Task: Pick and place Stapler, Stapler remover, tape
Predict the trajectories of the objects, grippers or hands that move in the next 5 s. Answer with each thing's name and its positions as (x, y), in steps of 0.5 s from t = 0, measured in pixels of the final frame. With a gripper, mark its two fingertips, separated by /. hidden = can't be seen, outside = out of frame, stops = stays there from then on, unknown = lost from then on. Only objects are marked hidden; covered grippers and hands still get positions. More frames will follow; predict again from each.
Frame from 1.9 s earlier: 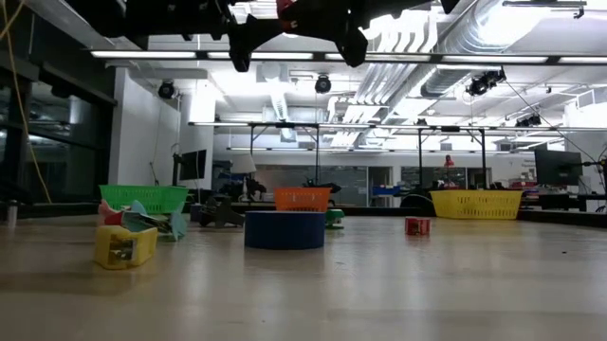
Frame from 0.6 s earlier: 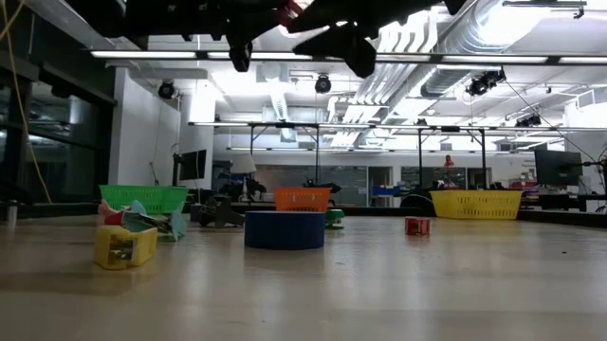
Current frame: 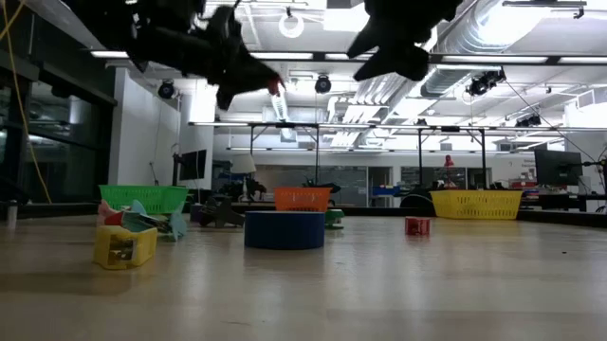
small red staple remover: (273, 85) (240, 131) (195, 156) (159, 176) hidden hidden hidden hidden hidden hidden hidden
robot's left gripper: (274, 84)/(275, 80) (238, 128)/(240, 126) (181, 165)/(184, 164) (159, 172)/(163, 172) (157, 172)/(165, 173) (169, 167)/(180, 166) (184, 139)/(190, 133) (157, 117)/(161, 107) (98, 116)/(90, 99) outside outside
robot's right gripper: (349, 58)/(356, 78) (374, 89)/(381, 102) (371, 95)/(383, 104) (370, 97)/(384, 107) (370, 97)/(384, 107) (371, 97)/(385, 108) (372, 96)/(385, 109) (378, 101)/(390, 112) stops

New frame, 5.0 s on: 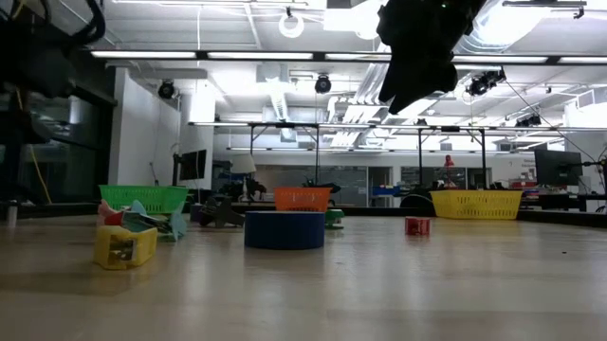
red tape roll: hidden hidden hidden hidden hidden (275, 7) (285, 5) (286, 7) (299, 42) (317, 91) (301, 117)
robot's left gripper: outside outside outside (195, 56)/(195, 55) (262, 15)/(262, 15) (277, 0)/outside (286, 6)/(286, 5) (286, 8)/(286, 8) (261, 16)/(265, 14) (224, 14)/(228, 16) (221, 18)/(225, 21)
robot's right gripper: (381, 100)/(390, 111) (382, 100)/(391, 111) (381, 99)/(389, 110) (338, 41)/(341, 62) outside/(317, 9) outside outside outside (285, 28)/(287, 31) (309, 78)/(311, 81) (291, 123)/(294, 124)

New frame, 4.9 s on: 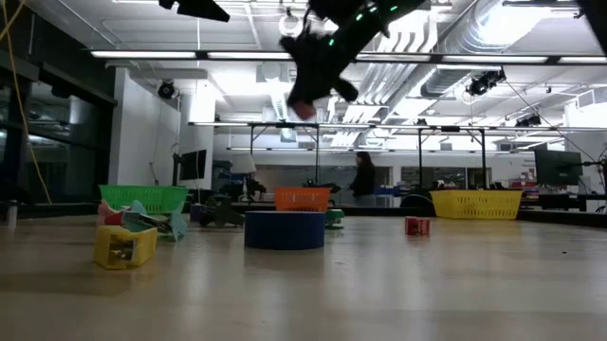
red tape roll: (302, 105) (300, 163) (303, 178) (305, 190) hidden hidden hidden hidden hidden hidden hidden
robot's left gripper: (223, 16)/(226, 19) (212, 36)/(214, 40) (206, 45)/(207, 50) (207, 45)/(207, 50) (206, 46)/(206, 51) (203, 68)/(201, 72) (216, 111)/(206, 114) (209, 150)/(198, 149) (213, 188)/(200, 191) (208, 204)/(196, 207) (203, 206)/(202, 206)
robot's right gripper: (291, 105)/(293, 107) (288, 160)/(291, 161) (295, 178)/(298, 179) (290, 185)/(297, 187) (284, 173)/(298, 179) (302, 131)/(315, 137) (314, 97)/(327, 104) (333, 74)/(345, 80) (357, 54)/(367, 59) (387, 13)/(396, 18) outside

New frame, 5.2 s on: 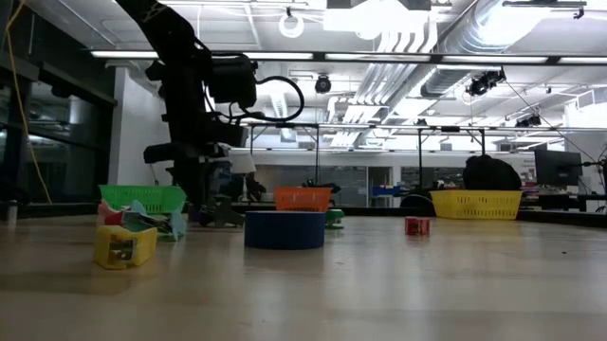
purple tape roll: (206, 213) (225, 202) (267, 167) (293, 163) (295, 180) (294, 183) stops
robot's left gripper: (202, 206)/(201, 206) (216, 193)/(216, 193) (273, 144)/(273, 144) (292, 161)/(292, 161) (292, 173)/(292, 173) (291, 173)/(292, 173) (294, 169)/(296, 169) (277, 134)/(277, 131) (262, 115)/(260, 110) (259, 98)/(255, 90) (281, 150)/(272, 142)

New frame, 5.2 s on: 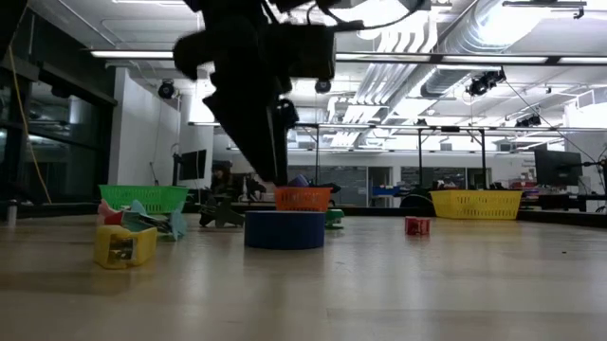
blue tape roll: (285, 230) (289, 230) (277, 229) (285, 185) (291, 57) hidden hidden (285, 0) (284, 0) (286, 1) (289, 3)
robot's left gripper: (281, 179)/(272, 175) (290, 212)/(283, 213) (287, 213)/(284, 213) (288, 186)/(288, 186) (293, 49)/(293, 49) outside outside outside outside stops

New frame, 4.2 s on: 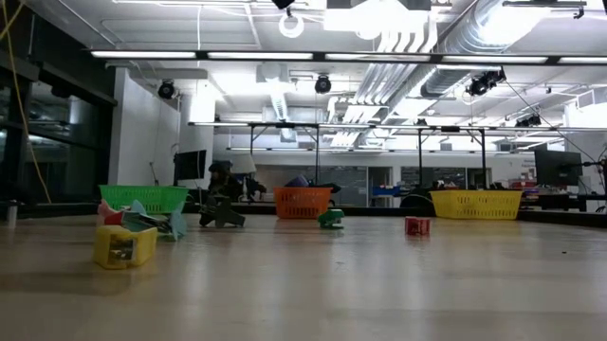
blue tape roll: (284, 0) (287, 2) (291, 3) (294, 5) (304, 77) (314, 148) (317, 180) (317, 184) stops
robot's left gripper: outside outside outside outside outside (211, 1)/(209, 3) (209, 4)/(206, 6) (209, 5)/(206, 7) (208, 5)/(206, 7) (208, 5)/(206, 7) (198, 15)/(194, 17)
robot's right gripper: outside outside outside outside (323, 74)/(331, 76) (313, 148)/(321, 149) (314, 172)/(321, 172) (311, 171)/(319, 172) (311, 178)/(319, 178) (301, 174)/(321, 176) (316, 141)/(336, 143)

